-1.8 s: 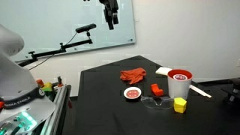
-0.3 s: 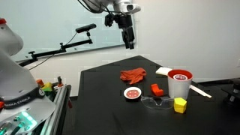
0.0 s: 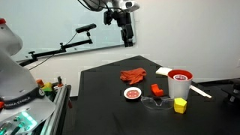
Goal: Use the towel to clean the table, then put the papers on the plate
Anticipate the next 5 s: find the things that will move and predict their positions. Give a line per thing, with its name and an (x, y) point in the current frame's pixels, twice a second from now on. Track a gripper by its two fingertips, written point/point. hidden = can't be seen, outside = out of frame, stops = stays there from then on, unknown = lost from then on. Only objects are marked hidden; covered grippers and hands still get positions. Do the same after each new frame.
orange towel: (133, 75) (133, 75) (133, 75) (133, 75) (133, 75) (133, 75) (133, 75) (133, 75) (133, 75) (126, 74) (122, 74)
gripper: (131, 46)/(127, 47) (131, 46)/(127, 47) (130, 66)/(126, 63) (133, 68)/(129, 63) (136, 72)/(131, 67) (136, 74)/(131, 68) (136, 77)/(131, 71) (135, 77)/(133, 74) (135, 75)/(134, 75) (130, 74)/(129, 74) (121, 74)/(120, 73)

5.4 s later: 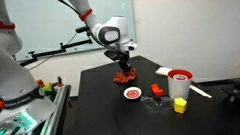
orange towel: (125, 76) (123, 75) (121, 74) (123, 75) (128, 78) (131, 79) stops
gripper: (126, 76)/(126, 75) (134, 79)/(133, 78) (125, 74)/(124, 74) (123, 75)/(122, 74) (131, 78)/(130, 78) (132, 79)/(131, 78) (134, 67)/(130, 64) (133, 58)/(127, 56) (137, 59)/(131, 57) (153, 66)/(148, 63) (153, 70)/(147, 67)

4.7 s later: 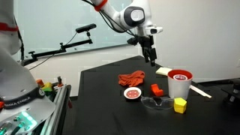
pale yellow paper pad: (164, 71) (164, 71) (164, 71) (164, 71) (164, 71) (164, 71) (163, 71) (161, 68) (158, 67) (148, 68) (138, 71)
gripper: (154, 66)/(148, 63) (156, 73)/(148, 70) (166, 71)/(155, 67) (166, 72)/(156, 69) (168, 72)/(156, 69) (169, 72)/(157, 70) (170, 73)/(157, 71) (167, 72)/(160, 71) (163, 70)/(160, 70) (152, 73)/(149, 73) (144, 76)/(140, 76)

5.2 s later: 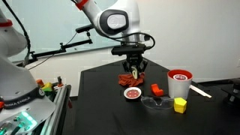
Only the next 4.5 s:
pale yellow paper pad: (135, 72) (129, 79) (128, 84) (129, 84) (131, 89) stops
gripper: (139, 78)/(136, 78) (133, 85)/(130, 85) (133, 90)/(129, 89) (136, 89)/(126, 88) (139, 88)/(123, 87) (140, 88)/(123, 86) (144, 78)/(129, 77) (147, 56)/(135, 57) stops

